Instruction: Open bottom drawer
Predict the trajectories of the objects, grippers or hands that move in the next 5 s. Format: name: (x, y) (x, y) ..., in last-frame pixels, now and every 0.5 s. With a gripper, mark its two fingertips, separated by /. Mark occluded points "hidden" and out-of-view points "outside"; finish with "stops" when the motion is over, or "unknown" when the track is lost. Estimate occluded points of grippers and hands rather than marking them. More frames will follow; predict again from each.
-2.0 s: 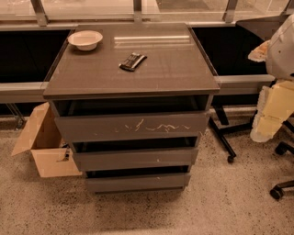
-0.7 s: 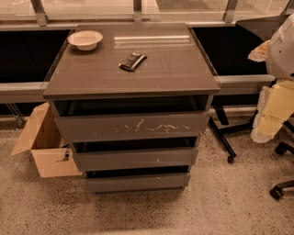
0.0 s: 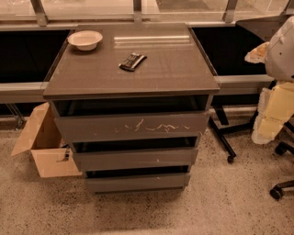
robot gripper with yellow fingers: (245, 59)/(259, 142) (240, 67)/(257, 148) (235, 76)/(252, 154) (212, 106)/(231, 175) (193, 128)/(211, 191) (191, 131)/(208, 193) (184, 142)/(201, 198) (174, 156)/(189, 209) (170, 164)/(182, 215) (166, 171)/(178, 220) (161, 183)/(174, 229)

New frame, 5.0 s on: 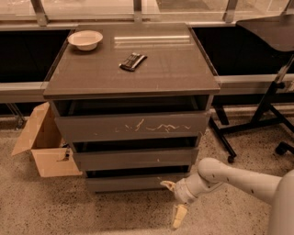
robot gripper with yellow fingers: (161, 183)/(174, 229) (155, 191)/(169, 233) (156, 192)/(170, 233) (161, 189)/(173, 230) (166, 183)/(178, 223) (165, 182)/(177, 221) (163, 179)/(175, 217) (161, 174)/(173, 212) (158, 172)/(169, 209) (155, 171)/(166, 208) (153, 173)/(159, 203)

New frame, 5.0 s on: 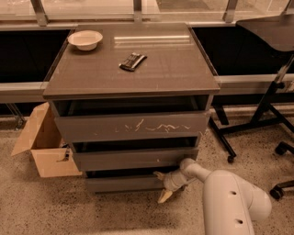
grey drawer: (138, 181) (138, 183) (138, 186) (138, 187) (138, 187) (138, 187) (138, 187) (138, 187) (138, 187) (138, 189) (138, 193)
robot gripper with yellow fingers: (153, 173)/(159, 203) (153, 176)/(155, 195) (153, 184)/(154, 191) (153, 186)/(154, 194) (153, 186)/(154, 194) (153, 182)/(157, 198) (153, 171)/(163, 208) (152, 175)/(163, 212) (151, 184)/(160, 214) (150, 189)/(155, 208) (151, 198)/(154, 209)

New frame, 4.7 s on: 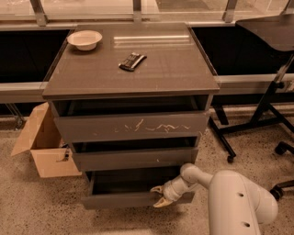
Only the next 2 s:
grey drawer: (138, 190) (138, 195) stops
robot gripper with yellow fingers: (150, 191)/(153, 206) (151, 201)/(154, 211) (151, 203)/(153, 211) (151, 200)/(154, 211) (149, 196)/(156, 215)

